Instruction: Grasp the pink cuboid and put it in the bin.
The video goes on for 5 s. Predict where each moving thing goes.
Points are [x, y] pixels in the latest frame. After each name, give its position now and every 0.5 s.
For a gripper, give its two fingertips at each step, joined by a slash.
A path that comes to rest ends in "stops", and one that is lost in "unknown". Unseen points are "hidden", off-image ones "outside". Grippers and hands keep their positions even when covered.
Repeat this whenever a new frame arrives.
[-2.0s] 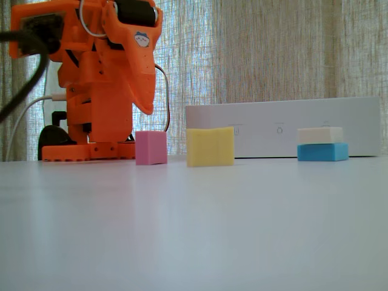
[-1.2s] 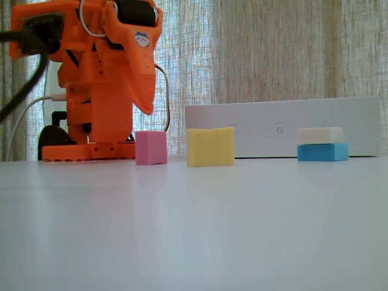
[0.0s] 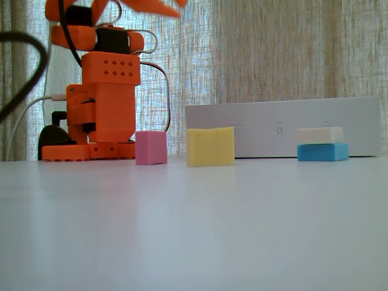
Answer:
pink cuboid: [151, 148] [151, 148] [151, 148] [151, 148] [151, 148] [151, 148] [147, 146] [151, 103] [228, 23] [264, 69] hidden
orange robot gripper: [179, 16]/[184, 6] outside [118, 108]/[172, 94] [113, 138]/[165, 131] [117, 156]/[170, 150] [129, 164]/[179, 159] [130, 162]/[172, 158] [124, 154]/[144, 150] outside [257, 88]/[280, 72] [242, 102]/[309, 58]

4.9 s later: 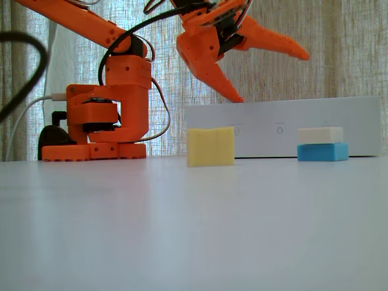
orange robot gripper: [242, 102]/[309, 58] outside [144, 92]/[163, 50] [138, 112]/[144, 103] [137, 117]/[139, 116] stops

